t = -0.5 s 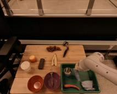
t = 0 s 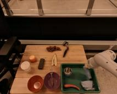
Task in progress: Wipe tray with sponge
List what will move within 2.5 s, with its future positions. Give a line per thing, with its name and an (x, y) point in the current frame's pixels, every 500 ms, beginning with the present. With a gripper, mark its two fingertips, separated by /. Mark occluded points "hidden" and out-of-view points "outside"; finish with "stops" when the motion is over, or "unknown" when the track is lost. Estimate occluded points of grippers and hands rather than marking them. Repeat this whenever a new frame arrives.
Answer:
tan sponge: (88, 65) (85, 63) (80, 65) (83, 67) (90, 65) (88, 62)
robot's right gripper: (87, 68)/(86, 68) (86, 65)/(85, 65) (79, 68)/(78, 68) (84, 70)/(83, 70) (91, 68)/(90, 68) (85, 65)/(84, 65)

